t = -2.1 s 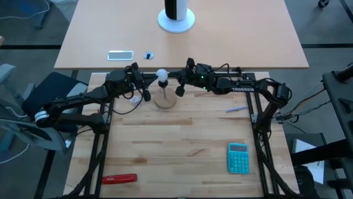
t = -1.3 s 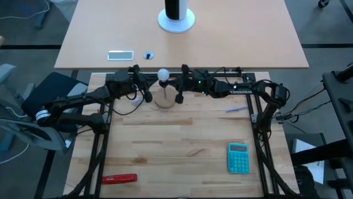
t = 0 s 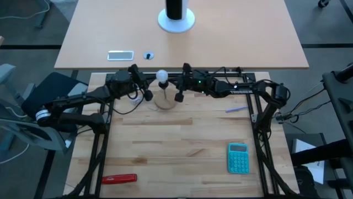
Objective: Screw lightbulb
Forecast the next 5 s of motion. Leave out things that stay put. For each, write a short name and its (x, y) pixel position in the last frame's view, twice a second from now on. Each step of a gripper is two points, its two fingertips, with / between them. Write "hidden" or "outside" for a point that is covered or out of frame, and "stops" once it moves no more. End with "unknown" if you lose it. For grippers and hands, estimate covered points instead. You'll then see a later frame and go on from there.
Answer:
robot's right gripper: (167, 80)/(167, 80) (170, 73)/(170, 73) (167, 79)/(167, 79) (170, 76)/(170, 76) (169, 75)/(169, 75) (167, 81)/(167, 81) (170, 76)/(170, 76) (168, 79)/(168, 79) (170, 76)/(170, 76) (169, 79)/(169, 79) (171, 77)/(171, 77)

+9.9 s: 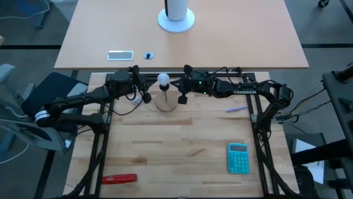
white light bulb: (163, 80) (164, 78) (165, 77) (165, 77) (165, 76) (165, 76) (165, 76) (165, 76) (166, 75) stops
lamp stand with round wooden base: (165, 98) (166, 98) (167, 97) (167, 97) (167, 96) (167, 95) (167, 95) (167, 95) (168, 94) stops
robot's left gripper: (157, 80)/(157, 80) (158, 81)/(158, 81) (159, 80)/(159, 80) (157, 80)/(157, 80) (160, 77)/(160, 77) (159, 78)/(159, 78) (155, 69)/(155, 69) (159, 72)/(159, 72) (160, 74)/(160, 74) (158, 74)/(158, 74) (161, 71)/(161, 71)
robot's right gripper: (170, 82)/(170, 82) (169, 80)/(169, 80) (168, 84)/(168, 84) (172, 77)/(172, 77) (170, 78)/(170, 78) (170, 82)/(170, 82) (169, 80)/(169, 80) (169, 79)/(169, 79) (170, 77)/(170, 77) stops

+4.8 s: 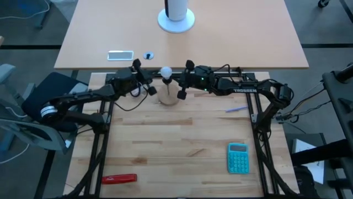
white light bulb: (166, 73) (167, 72) (168, 71) (168, 71) (168, 71) (168, 72) (170, 74) (172, 76) stops
lamp stand with round wooden base: (168, 92) (169, 91) (169, 90) (169, 90) (169, 90) (170, 91) (172, 93) (174, 95) stops
robot's left gripper: (159, 70)/(159, 70) (162, 72)/(162, 72) (161, 74)/(161, 74) (159, 78)/(159, 78) (160, 77)/(160, 77) (168, 85)/(168, 85) (173, 90)/(173, 90) (162, 69)/(162, 69) (164, 64)/(164, 64) (168, 71)/(168, 71) (170, 70)/(170, 70)
robot's right gripper: (170, 76)/(170, 76) (171, 74)/(171, 74) (172, 75)/(172, 75) (175, 73)/(175, 73) (176, 73)/(176, 73) (182, 73)/(182, 73) (181, 77)/(181, 77) (183, 66)/(183, 66) (178, 78)/(178, 78) (175, 82)/(175, 82) (176, 81)/(176, 81)

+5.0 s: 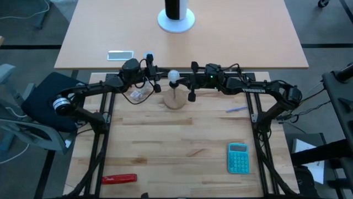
clear bundled power cord: (139, 93) (139, 93) (139, 94) (139, 94) (139, 94) (139, 94) (139, 94) (139, 94) (140, 95) (142, 97) (144, 99)
robot's left gripper: (170, 70)/(170, 70) (171, 74)/(171, 74) (171, 75)/(171, 75) (170, 75)/(170, 75) (168, 78)/(168, 78) (166, 69)/(166, 69) (170, 71)/(170, 71) (166, 72)/(166, 72) (169, 72)/(169, 72) (169, 76)/(169, 76) (164, 72)/(164, 72)
robot's right gripper: (176, 81)/(176, 81) (177, 79)/(177, 79) (177, 79)/(177, 79) (178, 78)/(178, 78) (181, 77)/(181, 77) (179, 79)/(179, 79) (179, 77)/(179, 77) (180, 76)/(180, 76) (178, 81)/(178, 81) (180, 75)/(180, 75) (183, 77)/(183, 77)

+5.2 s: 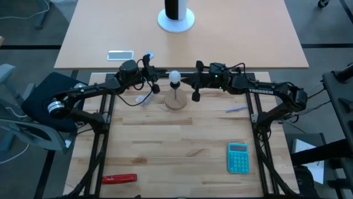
robot's left gripper: (167, 70)/(167, 70) (169, 78)/(169, 78) (166, 72)/(166, 72) (170, 74)/(170, 74) (168, 75)/(168, 75) (169, 72)/(169, 72) (170, 77)/(170, 77) (167, 73)/(167, 73) (170, 72)/(170, 72) (170, 76)/(170, 76) (169, 73)/(169, 73)

